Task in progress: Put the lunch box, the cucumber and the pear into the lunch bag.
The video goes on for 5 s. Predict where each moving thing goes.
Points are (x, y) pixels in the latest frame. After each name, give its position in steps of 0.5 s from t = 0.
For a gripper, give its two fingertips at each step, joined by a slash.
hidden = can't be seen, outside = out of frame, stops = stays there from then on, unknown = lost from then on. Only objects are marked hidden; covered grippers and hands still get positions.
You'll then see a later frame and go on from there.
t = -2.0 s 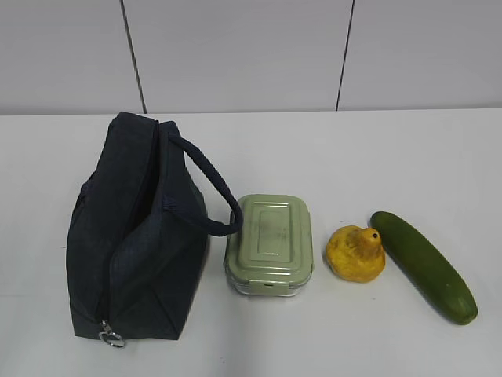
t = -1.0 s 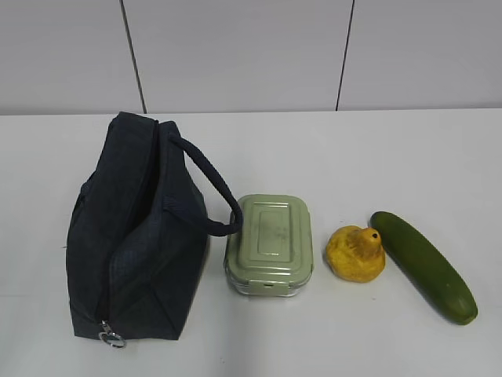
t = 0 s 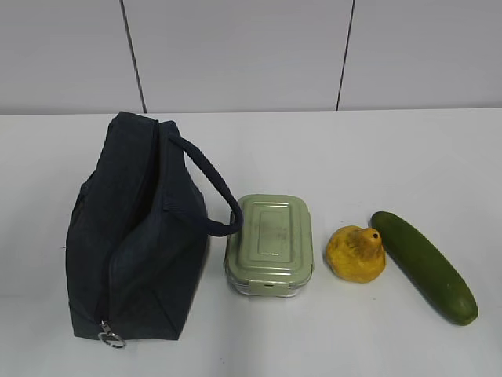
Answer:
robot's left gripper: outside (23, 72)/(47, 71) (56, 126)/(78, 127) (73, 154)/(93, 154) (84, 195)/(106, 200) (93, 204)/(95, 205) stops
robot's right gripper: outside outside (456, 192)/(478, 200) (453, 192)/(474, 197) (453, 192)/(473, 197) (452, 193)/(473, 197) (424, 226)/(449, 221) (422, 252)/(450, 247) (412, 244)/(439, 242) (411, 242)/(443, 239) (409, 238)/(444, 235)

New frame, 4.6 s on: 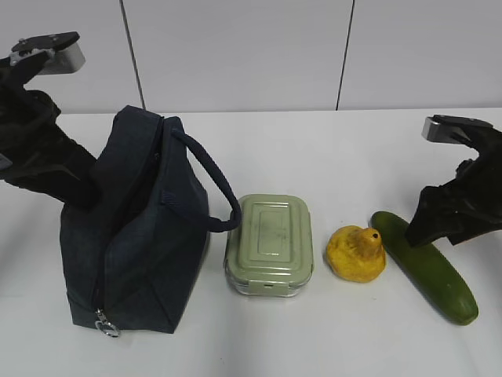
dark blue lunch bag: (135, 224) (135, 224) (135, 224) (135, 224) (135, 224) (135, 224) (136, 223) (136, 221) (139, 220) (143, 218) (145, 215)
green cucumber: (425, 266) (425, 266) (425, 266) (425, 266) (425, 266) (407, 210) (304, 127) (170, 105) (137, 146) (159, 188) (164, 219)
robot's left gripper: (94, 201)/(96, 202) (94, 201)/(95, 202) (94, 201)/(95, 202) (94, 201)/(96, 202) (94, 200)/(96, 201) (94, 200)/(96, 200) (94, 199)/(96, 199) (96, 196)/(97, 196) (96, 196)/(97, 196) (94, 186)/(95, 187) (94, 187)/(96, 187)
robot's right gripper: (410, 242)/(446, 238) (403, 235)/(439, 235) (418, 248)/(452, 242) (414, 259)/(445, 249) (411, 284)/(442, 273) (418, 278)/(440, 274) (289, 118)/(308, 123) (135, 132)/(162, 139) (97, 165)/(126, 170) (153, 219)/(180, 217) (149, 235)/(181, 230)

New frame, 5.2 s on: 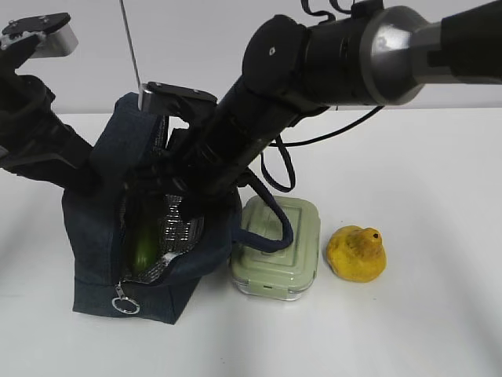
green cucumber: (149, 221) (163, 224) (155, 229) (155, 229) (155, 229) (155, 229) hidden (151, 232) hidden hidden hidden
yellow pear: (355, 254) (355, 254) (355, 254) (355, 254) (355, 255) (317, 177) (216, 142) (160, 187) (167, 213) (172, 219) (173, 221)
robot's right gripper: (130, 223)/(178, 216) (185, 171)/(226, 153) (303, 186)/(339, 158) (344, 242)/(378, 216) (347, 260)/(375, 238) (346, 214)/(357, 207) (216, 102)/(229, 99) (176, 200)/(188, 193) (154, 204)/(188, 184) (235, 162)/(271, 156) (282, 206)/(312, 221)

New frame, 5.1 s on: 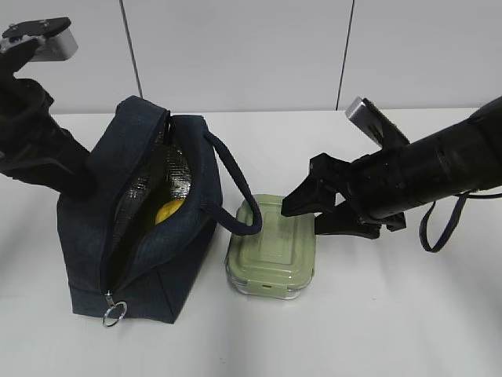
green-lidded lunch box: (271, 247) (271, 247) (270, 247) (269, 247) (267, 247) (279, 216) (296, 144) (277, 38) (187, 57) (178, 135) (203, 185)
robot's right gripper: (283, 208)/(312, 224) (295, 229)/(322, 245) (288, 230)/(313, 249) (287, 227)/(312, 246) (284, 239)/(302, 254) (289, 231)/(303, 243) (312, 136)/(324, 148) (308, 16)/(319, 34) (223, 36)/(240, 51) (197, 125)/(215, 132) (217, 174)/(236, 173)

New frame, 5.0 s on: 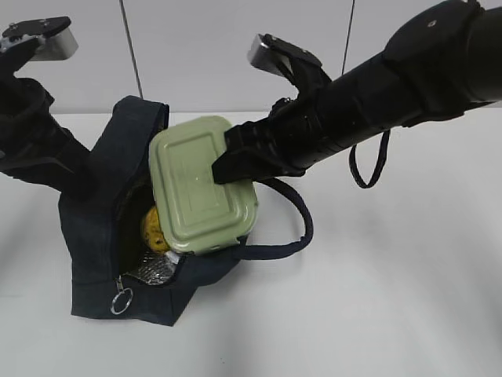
dark blue lunch bag: (143, 217) (143, 217) (141, 216) (139, 216) (135, 219) (131, 222) stops
green-lidded lunch box: (203, 185) (198, 194) (175, 201) (153, 209) (146, 219) (140, 229) stops
robot's right gripper: (217, 174)/(236, 173) (211, 178)/(231, 173) (195, 165)/(215, 163) (144, 181)/(166, 180) (114, 183)/(154, 180) (154, 130)/(194, 123) (205, 126)/(239, 123) (183, 100)/(218, 102) (210, 61)/(227, 90) (225, 112)/(243, 132) (197, 135)/(218, 153)

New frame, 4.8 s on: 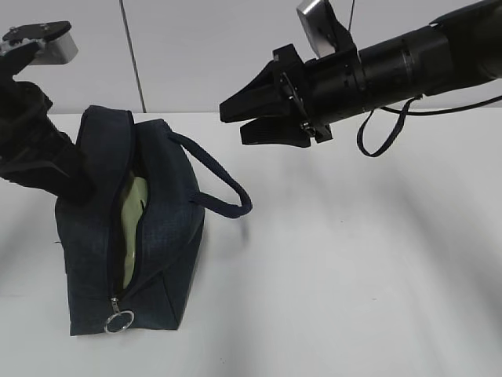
dark blue lunch bag: (131, 222) (131, 222) (131, 221) (140, 217) (179, 210) (205, 206) (217, 213) stops
green-lidded lunch box: (140, 229) (140, 230) (141, 231) (150, 224) (185, 216) (206, 215) (214, 223) stops
robot's left gripper: (88, 195)/(89, 195) (88, 195)/(89, 195) (88, 195)/(89, 195) (97, 190)/(98, 190) (130, 177)/(131, 178) (165, 168)/(166, 168) (158, 170)/(171, 172) (141, 145)/(161, 150) (102, 141)/(123, 152) (95, 191)/(114, 205) (93, 184)/(113, 197)
robot's right gripper: (221, 114)/(239, 134) (168, 166)/(194, 176) (160, 188)/(178, 189) (193, 172)/(194, 172) (236, 190)/(237, 190) (238, 172)/(239, 173) (219, 171)/(251, 176) (226, 146)/(261, 147) (259, 195)/(292, 183) (276, 296)/(296, 266) (340, 311)/(358, 298)

